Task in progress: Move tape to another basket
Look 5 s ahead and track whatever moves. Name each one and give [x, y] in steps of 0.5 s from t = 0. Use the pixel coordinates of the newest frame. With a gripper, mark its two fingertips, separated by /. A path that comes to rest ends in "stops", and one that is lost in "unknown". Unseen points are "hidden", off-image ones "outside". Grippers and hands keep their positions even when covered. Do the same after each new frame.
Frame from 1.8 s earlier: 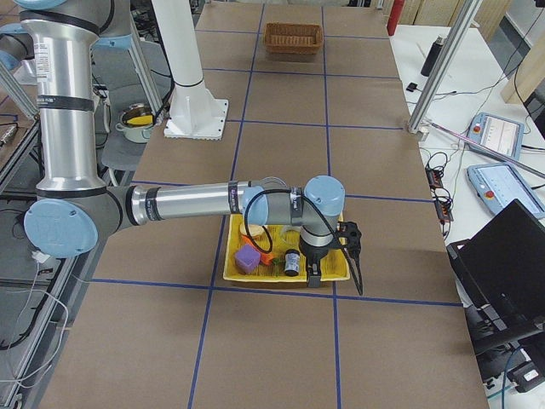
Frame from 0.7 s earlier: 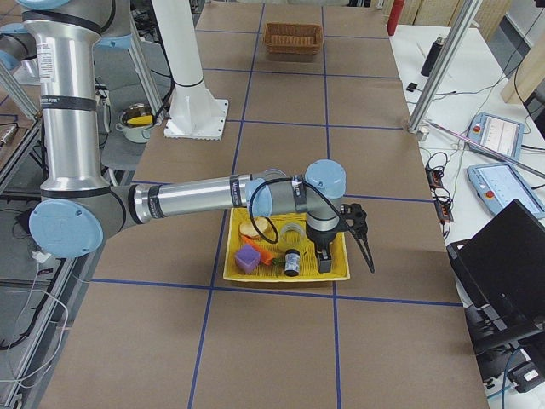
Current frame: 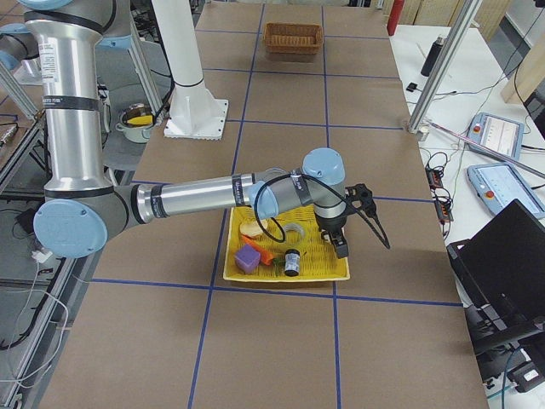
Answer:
yellow tape roll: [292, 233] [292, 233] [292, 233] [292, 233] [292, 233] [292, 232] [294, 228] [301, 218] [316, 193] [328, 164] [327, 133]
robot's left gripper: outside outside outside outside outside outside outside outside outside outside outside/[332, 4]
robot's right gripper: [330, 229]/[340, 255] [319, 220]/[328, 244] [308, 223]/[320, 243] [302, 233]/[317, 252] [296, 231]/[311, 247] [295, 235]/[307, 248] [298, 239]/[302, 243] [306, 227]/[309, 232] [320, 209]/[323, 214] [335, 171]/[337, 175] [328, 137]/[329, 142]

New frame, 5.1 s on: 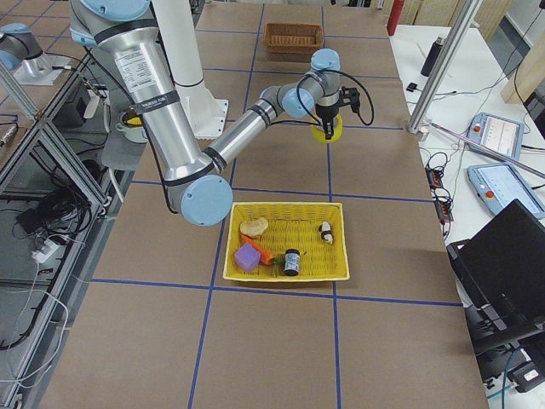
yellow tape roll: [327, 128] [322, 116] [317, 104] [314, 98] [313, 94] [312, 86] [310, 78] [308, 75] [305, 71] [303, 70] [300, 68]
robot's left gripper: [337, 0]/[334, 5] [342, 14]/[339, 18] [339, 30]/[336, 31] [333, 41]/[331, 41] [330, 50]/[328, 51] [318, 59]/[313, 58] [305, 61]/[298, 58] [301, 59]/[297, 54] [303, 59]/[300, 53] stops
robot's right gripper: [327, 134]/[328, 138] [320, 115]/[320, 119] [315, 105]/[316, 109] [314, 105]/[314, 109] [313, 102]/[313, 106] [312, 93]/[313, 97] [311, 84]/[311, 89] [308, 81]/[308, 86] [305, 78]/[306, 83] [301, 76]/[302, 81] [300, 75]/[301, 80]

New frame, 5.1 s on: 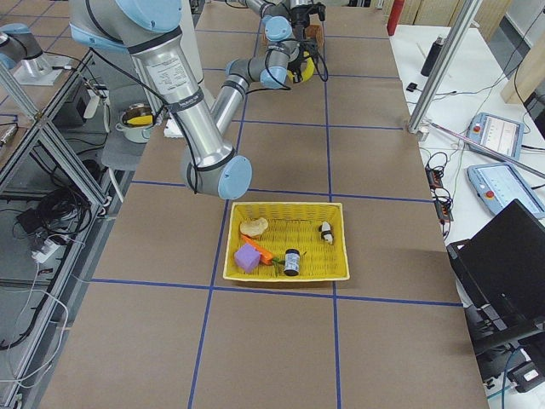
yellow tape roll: [300, 68] [300, 68] [300, 68] [300, 67] [302, 62] [306, 54] [309, 47] [311, 35] [312, 23] [310, 13] [301, 14]
robot's left gripper: [303, 61]/[301, 57] [304, 63]/[302, 59] [304, 63]/[302, 59] [303, 62]/[302, 58] [304, 62]/[303, 58] [305, 61]/[304, 57] [310, 49]/[310, 46] [317, 32]/[316, 29] [316, 19]/[315, 16] [317, 5]/[315, 2] [308, 6]/[305, 4]
robot's right gripper: [300, 75]/[301, 80] [300, 74]/[301, 79] [300, 75]/[301, 80] [300, 68]/[302, 81] [301, 57]/[304, 78] [308, 71]/[310, 92] [321, 101]/[322, 121] [331, 129]/[334, 147] [334, 150]/[340, 168] [331, 172]/[340, 190] [329, 188]/[338, 208]

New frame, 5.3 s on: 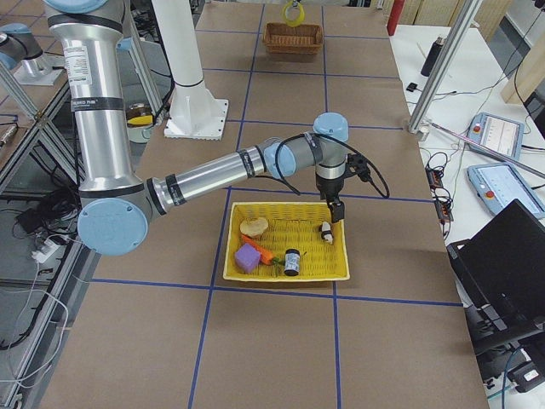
yellow tape roll: [294, 14] [295, 19] [297, 22] [299, 25] [292, 38] stops
robot's left gripper: [298, 9]/[295, 7] [298, 14]/[296, 13] [302, 15]/[299, 14] [302, 19]/[299, 19] [302, 22]/[299, 21] [308, 20]/[303, 18] [318, 8]/[313, 7] outside/[326, 1] outside outside outside
robot's right gripper: [324, 199]/[335, 221] [322, 202]/[332, 224] [323, 201]/[333, 223] [322, 201]/[333, 223] [321, 203]/[332, 225] [321, 204]/[331, 226] [322, 204]/[332, 226] [323, 205]/[333, 228] [323, 209]/[332, 233] [318, 218]/[325, 243] [302, 236]/[307, 264]

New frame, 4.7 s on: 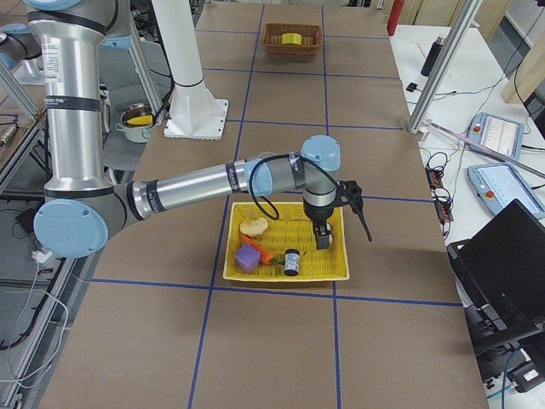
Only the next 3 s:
robot's right gripper: [314, 222]/[320, 248] [298, 240]/[303, 269] [297, 246]/[302, 274] stops

